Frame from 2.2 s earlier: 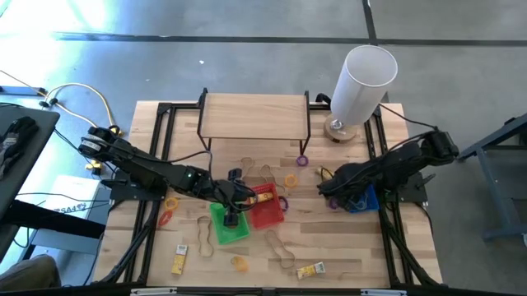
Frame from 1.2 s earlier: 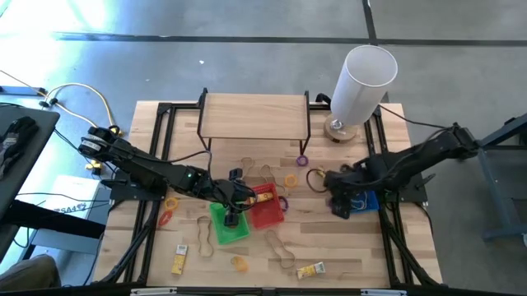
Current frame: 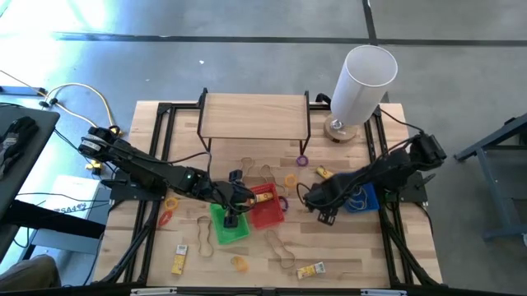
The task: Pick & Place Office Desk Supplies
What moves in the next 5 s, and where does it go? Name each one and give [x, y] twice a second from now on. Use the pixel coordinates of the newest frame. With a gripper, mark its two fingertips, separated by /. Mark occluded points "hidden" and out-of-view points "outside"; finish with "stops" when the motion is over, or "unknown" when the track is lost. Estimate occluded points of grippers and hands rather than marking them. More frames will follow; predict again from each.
purple hair tie: hidden hidden hidden hidden hidden hidden [289, 219] [284, 218] [280, 215] stops
robot's left gripper: [256, 199]/[255, 208] [256, 199]/[255, 208] [256, 199]/[255, 208] [256, 199]/[255, 208] [257, 199]/[255, 208] [263, 199]/[261, 208] [275, 210]/[272, 219] [279, 212]/[275, 220] [279, 212]/[275, 220] [278, 213]/[276, 219] [277, 215]/[277, 215]
robot's right gripper: [330, 206]/[332, 200] [330, 208]/[333, 201] [331, 211]/[334, 204] [331, 208]/[331, 207] [327, 210]/[327, 210] [302, 226]/[302, 226] [292, 227]/[292, 227] [285, 224]/[285, 224] [280, 216]/[280, 216] stops

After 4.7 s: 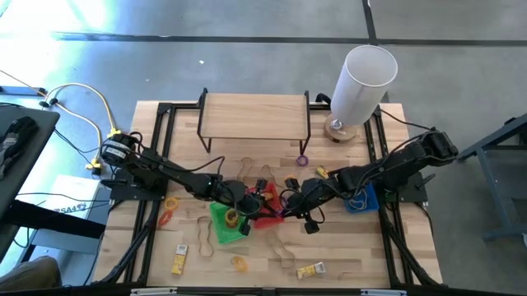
purple hair tie: [279, 214] [277, 211] hidden hidden hidden hidden hidden [233, 224] stops
robot's left gripper: [277, 215]/[276, 217] [276, 217]/[276, 217] [250, 223]/[250, 223] [231, 227]/[231, 227] [231, 223]/[231, 223] [233, 216]/[233, 219] [231, 218]/[231, 224] [235, 208]/[233, 215] [243, 168]/[245, 175] [238, 171]/[243, 175] [234, 171]/[239, 175]

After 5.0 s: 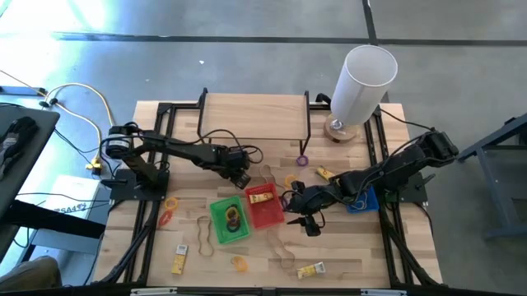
beige rubber band: hidden hidden hidden [240, 170] [252, 189] [255, 193] [256, 193] [259, 193] [259, 194] [260, 196] [270, 201]
robot's left gripper: [234, 171]/[239, 175] [233, 172]/[238, 175] [235, 173]/[235, 173] [241, 168]/[241, 168] [256, 185]/[256, 185] [256, 190]/[256, 190] [258, 192]/[258, 192] [259, 193]/[259, 193] [259, 193]/[259, 193] [260, 193]/[260, 198] [260, 191]/[261, 202]
robot's right gripper: [287, 223]/[284, 212] [287, 223]/[284, 212] [287, 223]/[284, 212] [286, 222]/[284, 211] [277, 198]/[279, 187] [265, 192]/[267, 180] [255, 194]/[257, 182] [254, 186]/[257, 176] [255, 185]/[255, 185] [256, 189]/[256, 188] [269, 193]/[269, 193]

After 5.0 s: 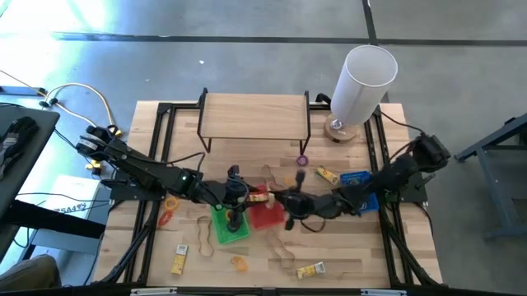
beige rubber band: [270, 201] [312, 218] [340, 209] hidden hidden [360, 200] [360, 199] [361, 198] [360, 195] stops
robot's right gripper: [269, 193]/[269, 193] [310, 204]/[310, 204] [338, 200]/[338, 200] [359, 186]/[359, 186] [357, 182]/[357, 182] [361, 187]/[361, 187] [364, 183]/[364, 183] [370, 182]/[370, 182] [370, 181]/[370, 181] [369, 174]/[369, 174] [369, 179]/[369, 179]

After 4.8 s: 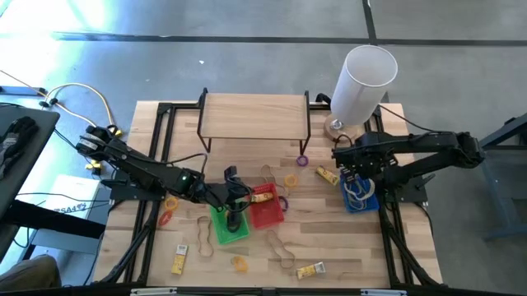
robot's right gripper: [369, 175]/[369, 175] [366, 185]/[366, 185] [357, 186]/[358, 186] [358, 192]/[358, 192] [358, 196]/[358, 195] [359, 190]/[359, 190] [355, 192]/[359, 189] [361, 186]/[368, 180] [328, 179]/[333, 171] [326, 177]/[332, 170] [324, 179]/[330, 168]

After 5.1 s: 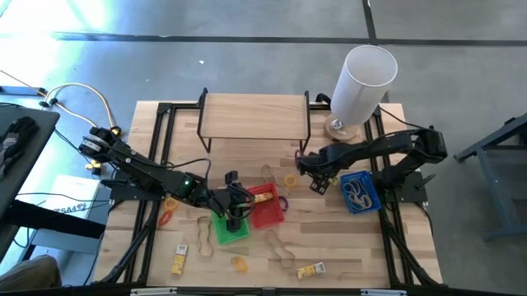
small yellow packet: [327, 175] [327, 175] [327, 175] [327, 180] [327, 187] [320, 200] [298, 218] [292, 221] [289, 218] stops
robot's left gripper: [255, 197]/[256, 207] [255, 197]/[256, 207] [255, 195]/[256, 206] [256, 195]/[257, 206] [257, 195]/[258, 206] [268, 199]/[267, 210] [281, 218]/[278, 226] [285, 219]/[282, 228] [286, 221]/[283, 229] [288, 216]/[284, 224] [288, 217]/[286, 221]
robot's right gripper: [322, 179]/[329, 167] [323, 179]/[330, 167] [321, 183]/[328, 172] [321, 182]/[325, 173] [321, 182]/[323, 177] [312, 208]/[313, 203] [297, 228]/[295, 223] [291, 229]/[289, 223] [290, 226]/[288, 221] [289, 224]/[287, 219] [288, 222]/[287, 217]

